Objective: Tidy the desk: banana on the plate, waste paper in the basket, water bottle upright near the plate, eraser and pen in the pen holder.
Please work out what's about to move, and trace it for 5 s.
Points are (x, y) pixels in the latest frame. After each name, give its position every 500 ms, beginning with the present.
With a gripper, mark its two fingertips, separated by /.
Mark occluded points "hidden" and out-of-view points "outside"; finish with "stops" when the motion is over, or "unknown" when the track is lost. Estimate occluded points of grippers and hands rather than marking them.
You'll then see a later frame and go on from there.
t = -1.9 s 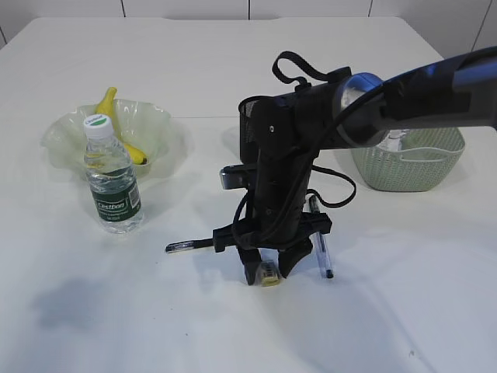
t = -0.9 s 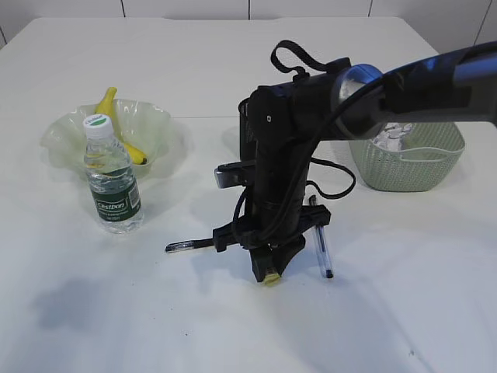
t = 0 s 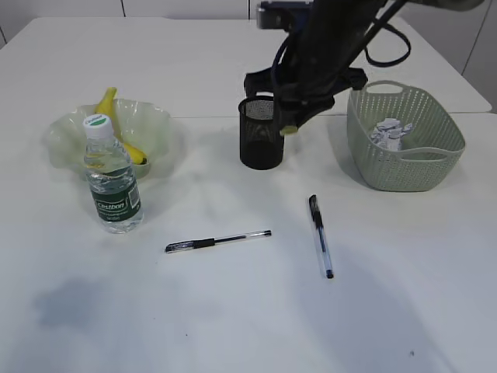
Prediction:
small yellow eraser: (289, 124) (282, 91) (269, 94) (265, 112) (261, 141) (258, 148) (256, 153) stops
robot's right gripper: (278, 126)/(291, 124) (276, 85)/(288, 85) (264, 89)/(275, 90) (261, 97)/(273, 98) (257, 93)/(275, 95) (276, 72)/(296, 73) (297, 32)/(318, 32) (337, 120)/(360, 117) (335, 153)/(359, 152) (320, 179)/(342, 179) (308, 189)/(329, 189)

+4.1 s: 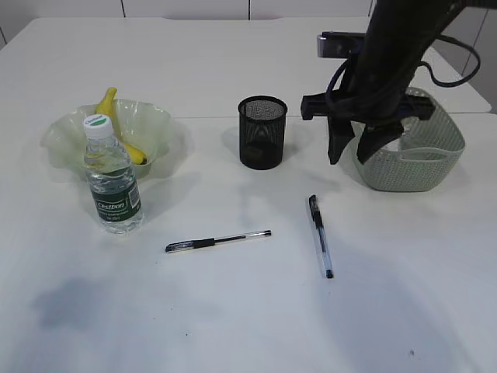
black and clear pen: (321, 236) (321, 236) (321, 236) (321, 236) (321, 236) (321, 237) (322, 226) (326, 165) (304, 89) (287, 72) (273, 66)
robot's right gripper: (333, 156)/(357, 156) (317, 181)/(339, 180) (308, 193)/(329, 192) (305, 208)/(325, 207) (303, 215)/(323, 214) (309, 216)/(316, 216) (310, 206)/(314, 205) (316, 138)/(320, 137) (298, 55)/(302, 55) (283, 11)/(286, 11) (271, 39)/(275, 39)

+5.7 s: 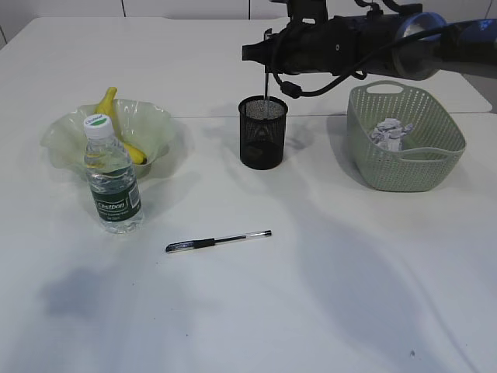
black and clear pen: (266, 77) (254, 115) (252, 120) (252, 120) (252, 120) hidden hidden hidden hidden hidden hidden
robot's right gripper: (267, 55)/(271, 55) (262, 55)/(276, 54) (265, 59)/(280, 59) (284, 37)/(300, 34) (223, 88)/(231, 75) (213, 141)/(216, 125) (216, 159)/(217, 143) (213, 178)/(211, 162) (212, 218)/(210, 203) (207, 231)/(205, 217) (211, 245)/(209, 231)

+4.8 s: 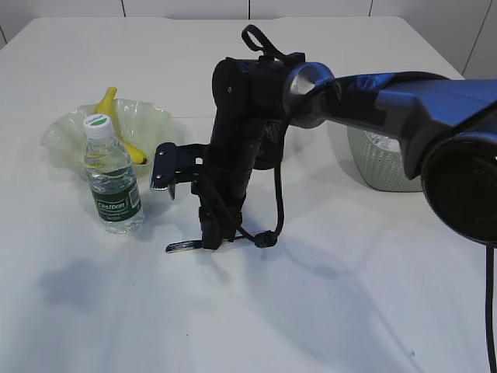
black and clear pen: (218, 241) (218, 241) (218, 242) (218, 242) (217, 241) (207, 224) (214, 190) (255, 150) (276, 116) (268, 88) (260, 60)
robot's right gripper: (210, 242)/(209, 229) (212, 249)/(211, 235) (212, 250)/(211, 236) (214, 250)/(212, 236) (215, 242)/(215, 240) (200, 225)/(201, 223) (203, 174)/(204, 172) (252, 129)/(253, 127) (278, 100)/(279, 99) (262, 67)/(263, 66) (255, 44)/(256, 43)

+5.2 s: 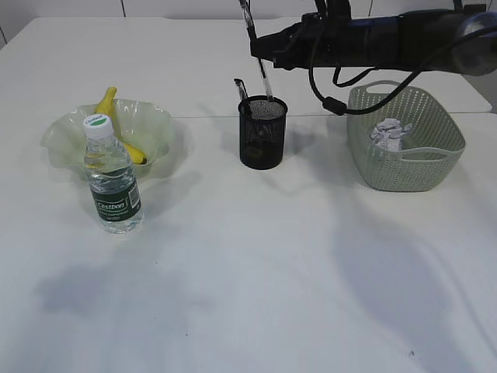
black and clear pen: (257, 49) (260, 62) (262, 78) (259, 103) (258, 121) stops
robot's right gripper: (257, 46)/(258, 45) (260, 64)/(262, 64) (262, 68)/(263, 67) (260, 68)/(265, 67) (260, 68)/(265, 67) (262, 72)/(268, 70) (274, 44)/(281, 41) (340, 30)/(349, 28) (410, 48)/(423, 47) (467, 49)/(482, 47) (495, 68)/outside

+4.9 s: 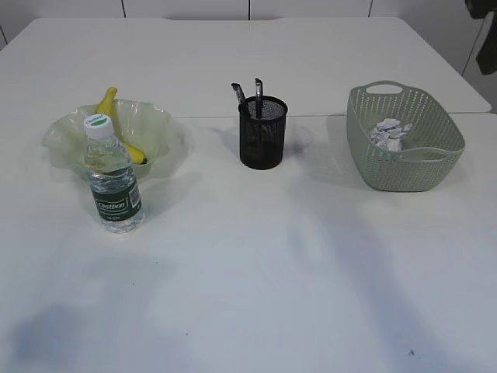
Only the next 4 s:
robot's right gripper: (489, 63)/outside outside outside stops

